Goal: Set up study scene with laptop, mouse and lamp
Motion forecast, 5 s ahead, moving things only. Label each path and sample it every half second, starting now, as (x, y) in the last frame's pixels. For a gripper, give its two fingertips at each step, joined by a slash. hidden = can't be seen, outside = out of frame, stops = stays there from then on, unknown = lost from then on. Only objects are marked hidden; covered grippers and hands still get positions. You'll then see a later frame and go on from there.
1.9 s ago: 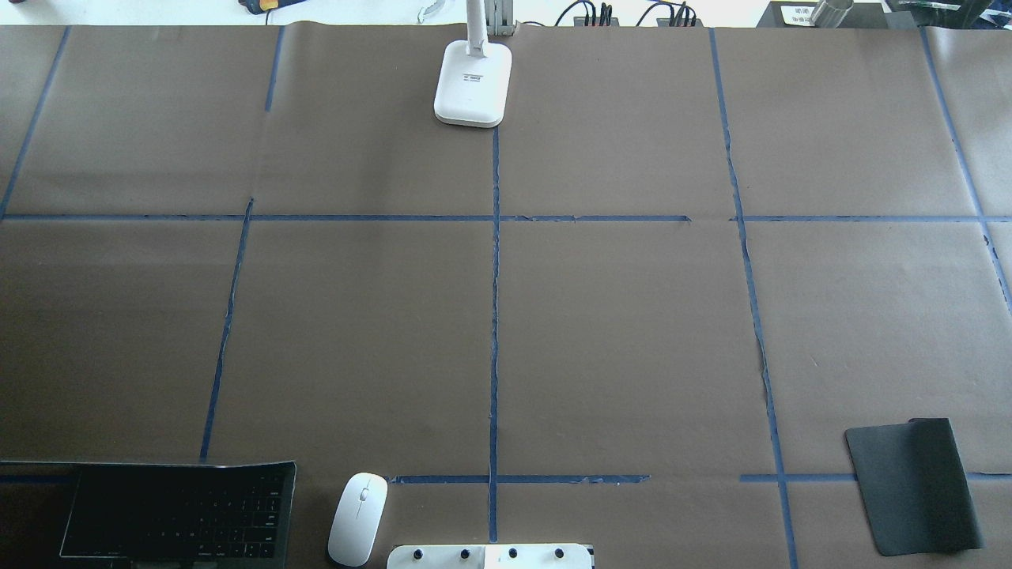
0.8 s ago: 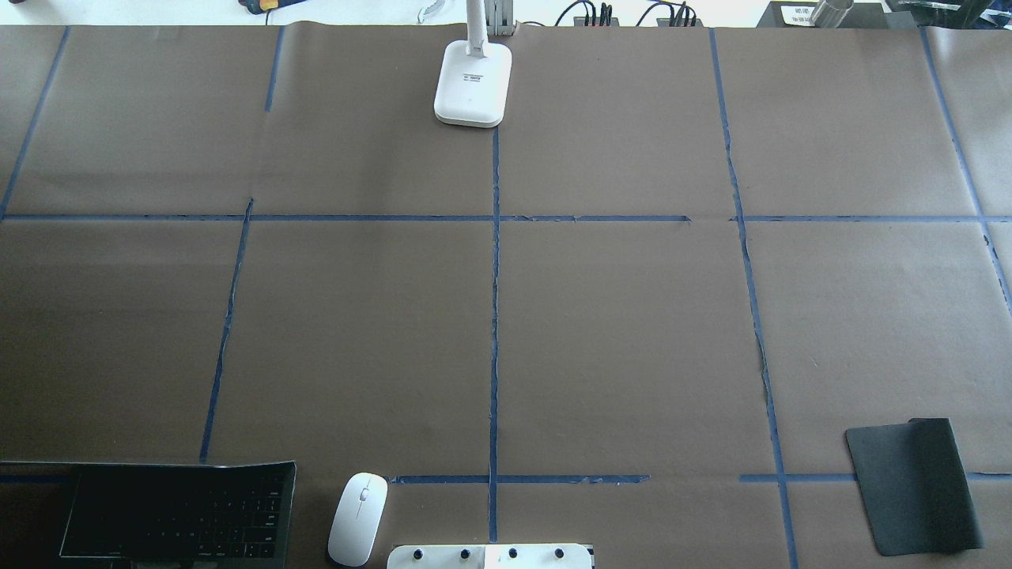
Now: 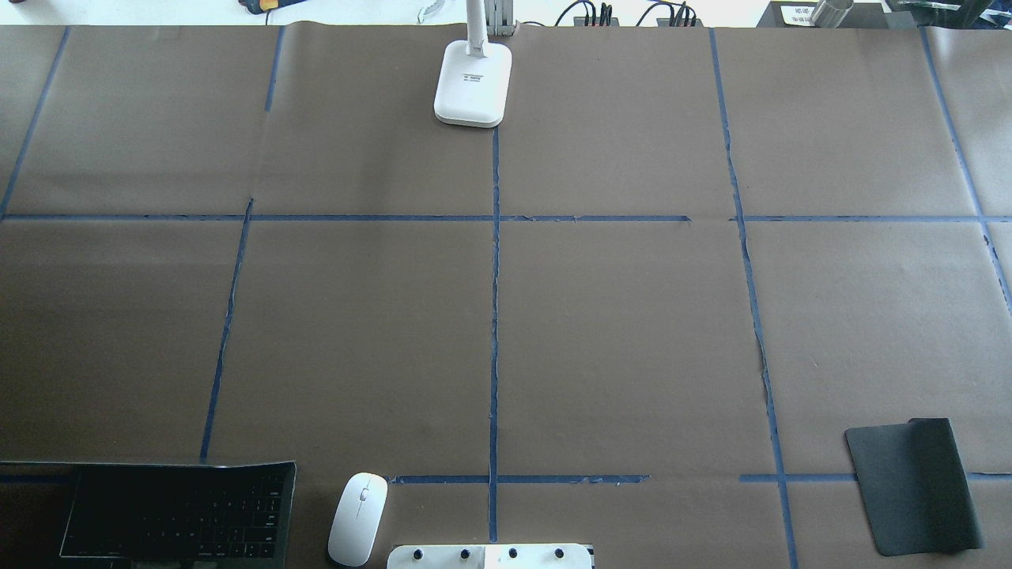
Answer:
robot's left gripper: outside outside outside outside outside outside/(48, 333) (34, 467)/(85, 379) (66, 492)/(105, 403) (79, 511)/(115, 422) (90, 528)/(126, 441) (98, 534)/(132, 453)

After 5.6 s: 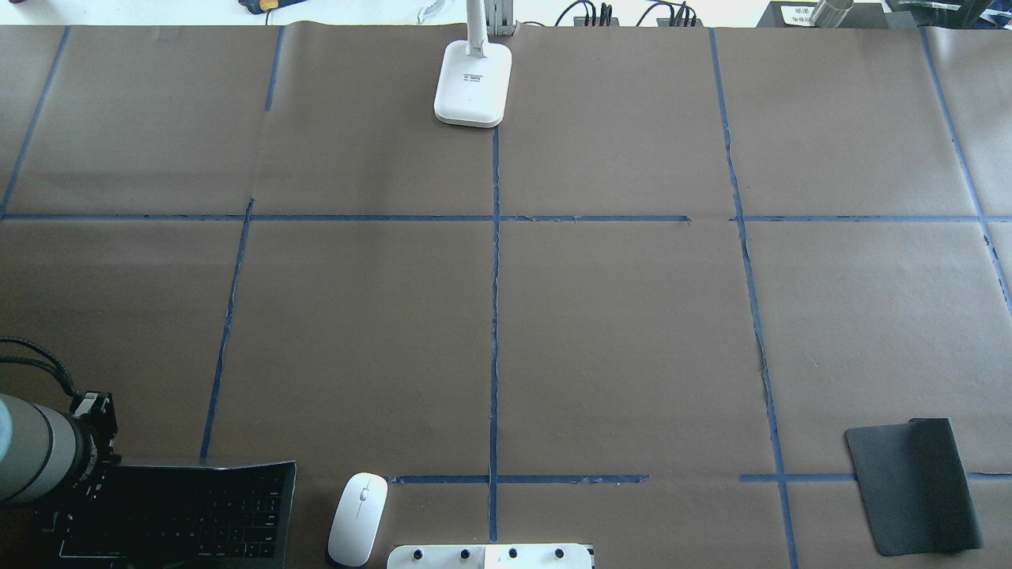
grey open laptop: (168, 525) (171, 497) (179, 447) (210, 342) (281, 274) (375, 231) (438, 221) (470, 224) (476, 228) stops
robot's left gripper: (103, 483)/(112, 452) (89, 427)/(90, 423) (89, 371)/(89, 367) (144, 262)/(145, 258) (248, 189)/(248, 185) (355, 145)/(355, 142) (437, 134)/(436, 130) (470, 151)/(469, 148) (479, 152)/(478, 149) (484, 173)/(475, 121) (466, 182)/(461, 114)

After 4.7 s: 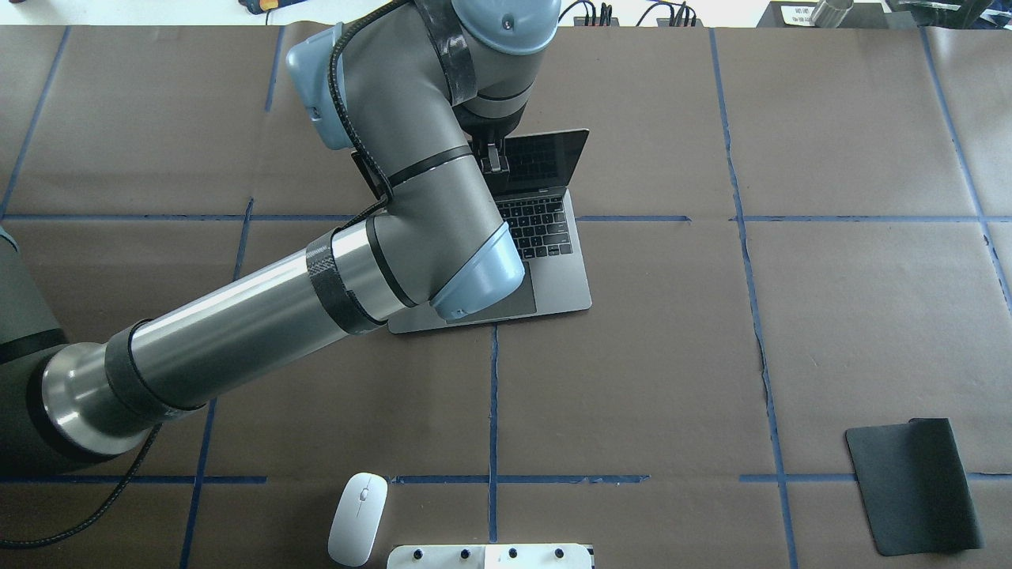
black mouse pad: (912, 487) (912, 487) (912, 487) (912, 487) (912, 487) (912, 487) (912, 487) (912, 487) (913, 486) (900, 475) (839, 436)
robot's left gripper: (484, 177)/(474, 111) (430, 200)/(436, 129) (321, 259)/(364, 192) (273, 298)/(330, 238) (276, 309)/(335, 250) (285, 324)/(345, 265) (287, 326)/(347, 268) (288, 328)/(348, 270) stops
robot's right gripper: outside outside outside (977, 295)/outside (960, 400)/outside (946, 450)/(1006, 452) (916, 467)/(975, 469) (920, 471)/(975, 474) (931, 473)/(981, 476) (953, 471)/(953, 471) (916, 444)/(916, 444)

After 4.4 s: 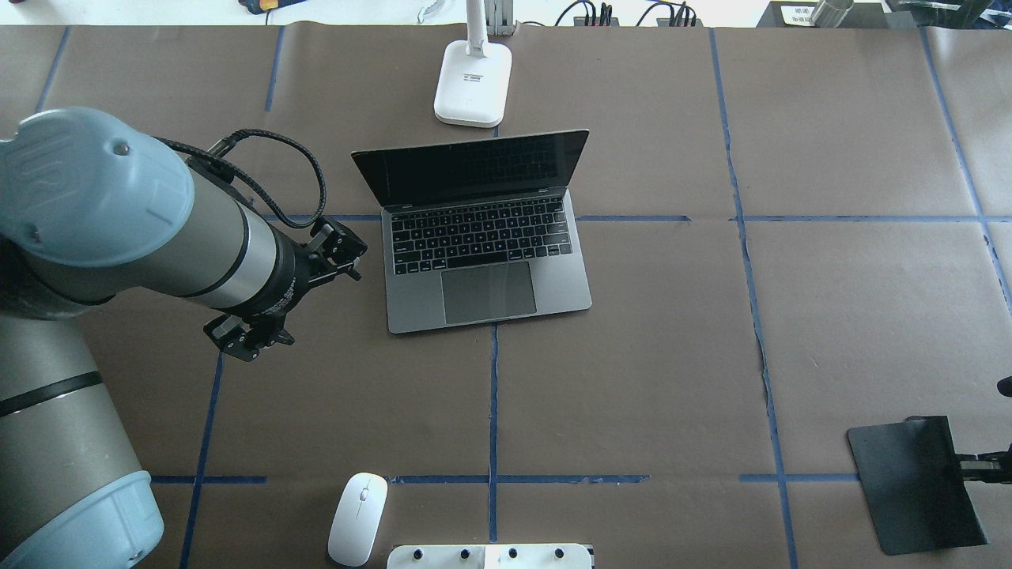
black mouse pad: (916, 485) (854, 446) (793, 407) (742, 365) (695, 320) (658, 278) (653, 261) stops
robot's left gripper: (291, 333)/(352, 275) (291, 334)/(351, 276) (290, 334)/(350, 277) (290, 331)/(350, 273) (290, 329)/(350, 271) (291, 328)/(351, 270) (291, 328)/(350, 270) (292, 333)/(352, 276) (305, 379)/(375, 337) (297, 436)/(372, 424) (301, 491)/(370, 488)
robot's right gripper: (950, 472)/(956, 473) (935, 455)/(936, 455) (840, 403)/(841, 403) (772, 356)/(773, 356) (716, 309)/(716, 309) (692, 269)/(693, 269) (686, 252)/(687, 252) (671, 242)/(701, 245) (680, 200)/(732, 209) (729, 167)/(786, 173) (787, 161)/(850, 160)

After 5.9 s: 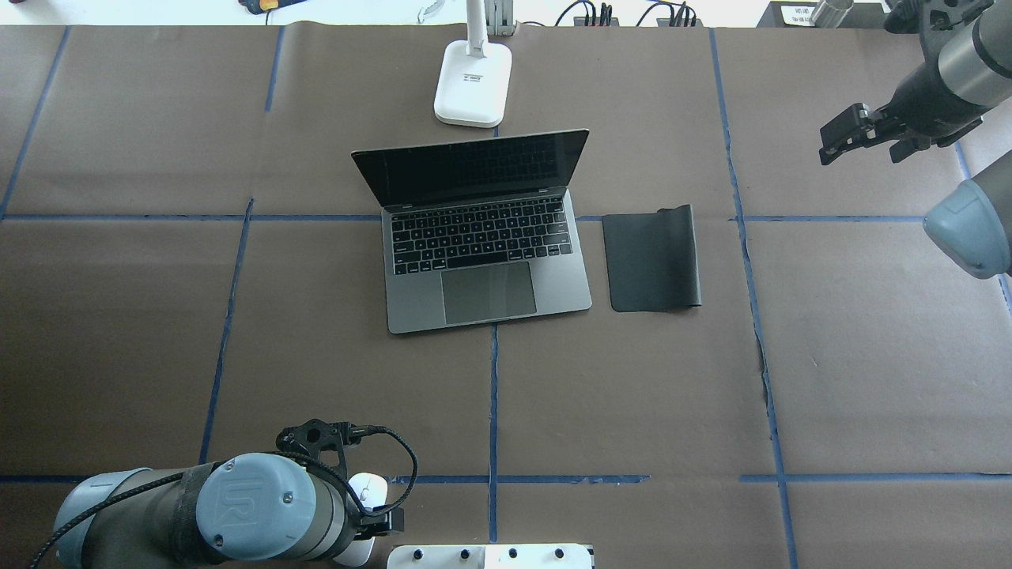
white computer mouse: (357, 518) (357, 518) (359, 517) (357, 514) (359, 500) (361, 486) (429, 422) (500, 357) (597, 284) (643, 258) (647, 255)
robot's left gripper: (318, 532)/(385, 525) (324, 529)/(389, 522) (332, 526)/(383, 520) (334, 522)/(380, 517) (336, 516)/(380, 511) (339, 495)/(384, 488) (396, 434)/(439, 425) (479, 368)/(522, 362) (573, 294)/(616, 288) (624, 265)/(666, 258) (627, 262)/(667, 255)

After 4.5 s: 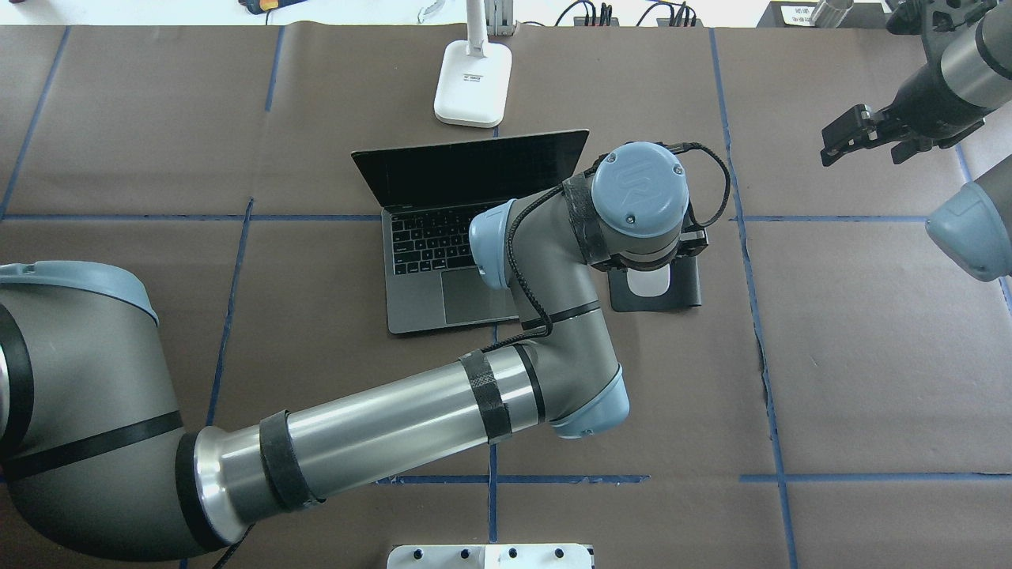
robot's left gripper: (626, 264)/(667, 257) (626, 262)/(667, 255) (621, 261)/(660, 254) (644, 258)/(655, 256) (640, 258)/(671, 252) (620, 239)/(676, 227) (529, 207)/(584, 190) (389, 216)/(441, 194) (303, 244)/(355, 221) (211, 245)/(262, 224) (74, 227)/(129, 217)
robot's right gripper: (826, 160)/(892, 158) (826, 161)/(892, 158) (826, 161)/(892, 159) (826, 160)/(892, 158) (827, 161)/(893, 159) (827, 161)/(893, 159) (831, 164)/(897, 161) (835, 165)/(901, 159) (840, 165)/(906, 160) (884, 173)/(950, 166) (953, 190)/outside

